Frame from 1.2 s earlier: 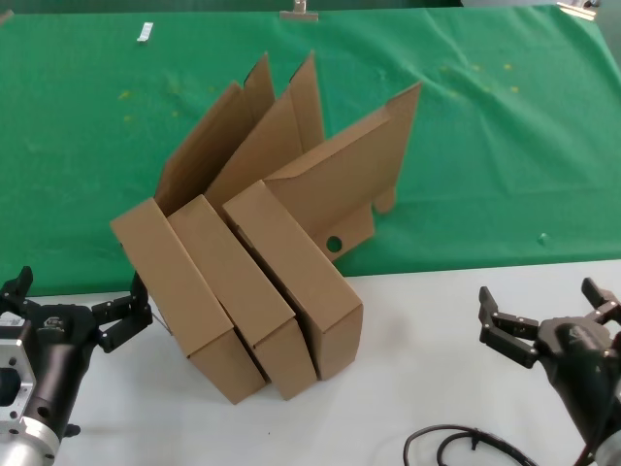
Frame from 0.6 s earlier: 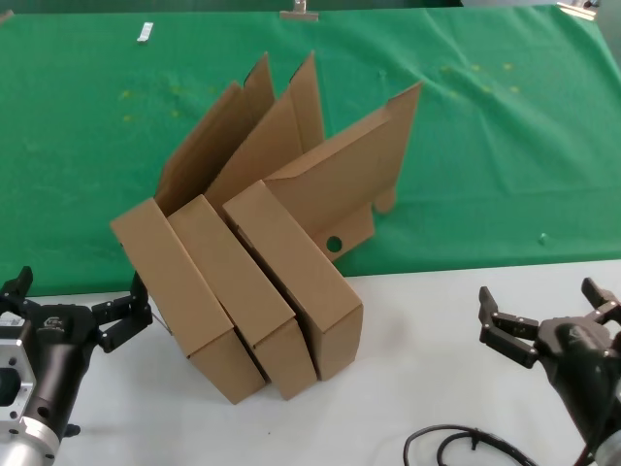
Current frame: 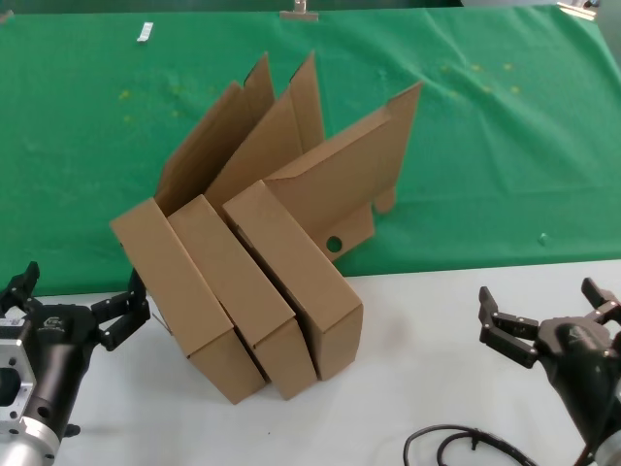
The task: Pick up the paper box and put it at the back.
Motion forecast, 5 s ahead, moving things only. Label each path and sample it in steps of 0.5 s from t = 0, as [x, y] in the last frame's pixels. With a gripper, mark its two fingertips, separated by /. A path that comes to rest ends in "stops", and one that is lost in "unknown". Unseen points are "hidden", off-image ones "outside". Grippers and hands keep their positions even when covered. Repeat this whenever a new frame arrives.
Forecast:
brown cardboard box with open lid: [318, 230] [318, 230] [318, 230] [318, 230] [318, 230] [318, 230] [318, 230] [318, 230] [329, 229] [384, 222] [438, 215]
robot's left gripper: [49, 288]/[148, 290] [64, 283]/[138, 285] [84, 278]/[123, 279] [98, 277]/[111, 277] stops
robot's right gripper: [484, 297]/[587, 286] [506, 276]/[611, 256] [557, 276]/outside [492, 355]/[537, 250] [404, 374]/[423, 264] [361, 388]/[371, 277] [356, 403]/[361, 296] [345, 397]/[349, 317] [341, 383]/[344, 335] [353, 362]/[353, 347] [375, 334]/[376, 326]

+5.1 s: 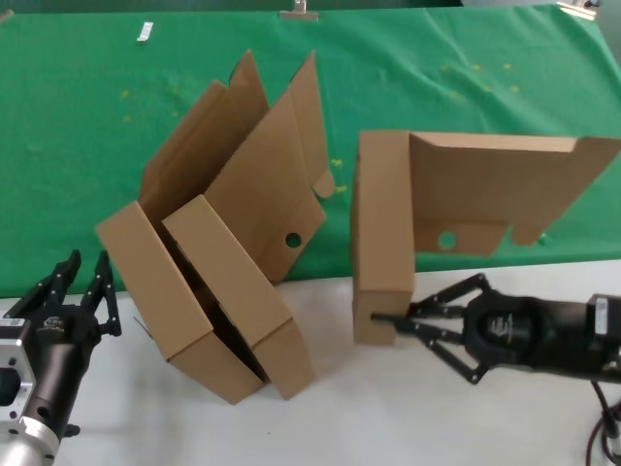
brown cardboard box with open lid: [449, 214] [514, 134] [570, 83] [577, 99] [559, 107] [540, 116] stops
brown cardboard box with open lid: [184, 240] [188, 240] [196, 241] stops
robot's left gripper: [94, 277]/[114, 277] [80, 279]/[126, 280] [58, 284]/[142, 287] [47, 289]/[149, 292] stops
robot's right gripper: [382, 324]/[383, 316] [459, 229]/[462, 220] [570, 172]/[571, 165] [581, 200]/[581, 193] [563, 205]/[563, 196] [542, 216]/[544, 188] [520, 131]/[559, 76] outside [550, 127]/outside [504, 164]/[613, 165] [473, 204]/[576, 199]

